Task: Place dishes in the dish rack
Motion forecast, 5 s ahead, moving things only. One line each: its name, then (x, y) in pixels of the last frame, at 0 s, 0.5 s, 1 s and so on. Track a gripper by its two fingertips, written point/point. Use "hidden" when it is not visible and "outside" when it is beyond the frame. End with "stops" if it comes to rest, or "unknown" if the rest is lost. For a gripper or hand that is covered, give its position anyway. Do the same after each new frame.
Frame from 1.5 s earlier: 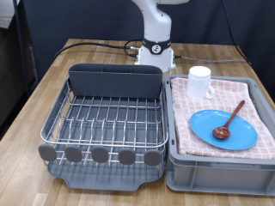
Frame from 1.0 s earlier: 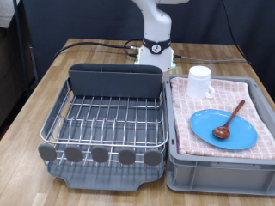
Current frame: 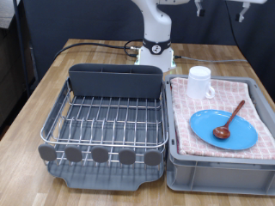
gripper: (204, 17)/(235, 22) (213, 44)/(245, 49) (215, 48)/(248, 52) (223, 55)/(255, 61) (226, 77)/(258, 84) (224, 100)/(254, 107) (224, 108)/(254, 115) (222, 108)/(251, 116) (218, 112)/(247, 119) (215, 113)/(243, 121) (222, 115)/(235, 119)

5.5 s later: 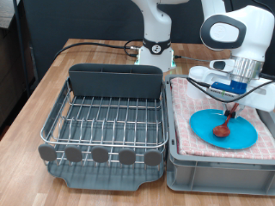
brown wooden spoon: (226, 121) (227, 104) (213, 84) (199, 70) (182, 54) (167, 40) (158, 36) (153, 43) (145, 53) (139, 58) (133, 66)
gripper: (228, 116)/(231, 117) (231, 99)/(234, 99) (222, 79)/(225, 80) (211, 70)/(214, 71) (192, 52)/(193, 53) (172, 38)/(173, 39) (166, 35)/(167, 36) (159, 44)/(159, 45) (151, 52)/(151, 53) (145, 55)/(145, 57) (134, 60)/(133, 64)

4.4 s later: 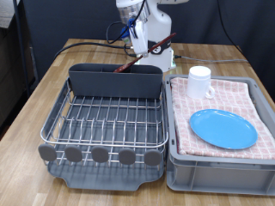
brown wooden spoon: (140, 57) (134, 64) (128, 72) (126, 75) stops
gripper: (146, 55)/(146, 56) (137, 60)/(137, 62) (127, 56)/(125, 65) (135, 43)/(139, 54) (161, 35)/(174, 44) (188, 27)/(210, 33) (208, 27)/(233, 35) (208, 47)/(237, 51) (208, 74)/(238, 75) (206, 86)/(234, 88) (202, 94)/(229, 97)

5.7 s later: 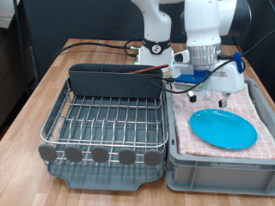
blue plate: (223, 129) (223, 129) (223, 129) (227, 131) (233, 133) (239, 132) (245, 131) (233, 110) (216, 81) (201, 65) (179, 64)
gripper: (196, 102)/(221, 106) (195, 106)/(220, 110) (197, 111)/(223, 115) (199, 115)/(225, 119) (204, 116)/(220, 119) (215, 117)/(217, 117) (216, 111)/(217, 112) (212, 85)/(213, 85) (196, 49)/(197, 49) (191, 34)/(191, 34) (164, 32)/(165, 32)

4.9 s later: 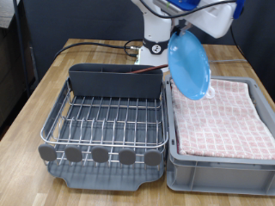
blue plate: (189, 65) (147, 61) (121, 58) (107, 53) (82, 51) (77, 68) (78, 74) (79, 80) (80, 88) (79, 98) (80, 105)
gripper: (173, 33)/(174, 33) (128, 30)/(129, 31) (111, 30)/(112, 30) (90, 22)/(90, 22) (66, 20)/(67, 21) (63, 37)/(64, 38) (67, 52)/(67, 52) (69, 52)/(70, 52) (71, 60)/(71, 60) (68, 73)/(68, 73) (69, 80)/(70, 80)

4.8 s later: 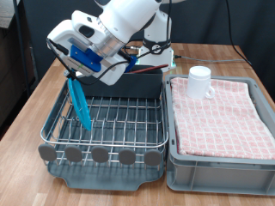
blue plate: (80, 103) (81, 107) (78, 110) stops
gripper: (68, 77)/(69, 78) (70, 81)/(70, 82) (68, 80)/(80, 86) (61, 72)/(89, 85) (58, 59)/(89, 71) (57, 50)/(89, 61) (63, 46)/(96, 53) (96, 34)/(126, 41) (111, 34)/(141, 40) (161, 38)/(191, 36) (199, 36)/(225, 32)

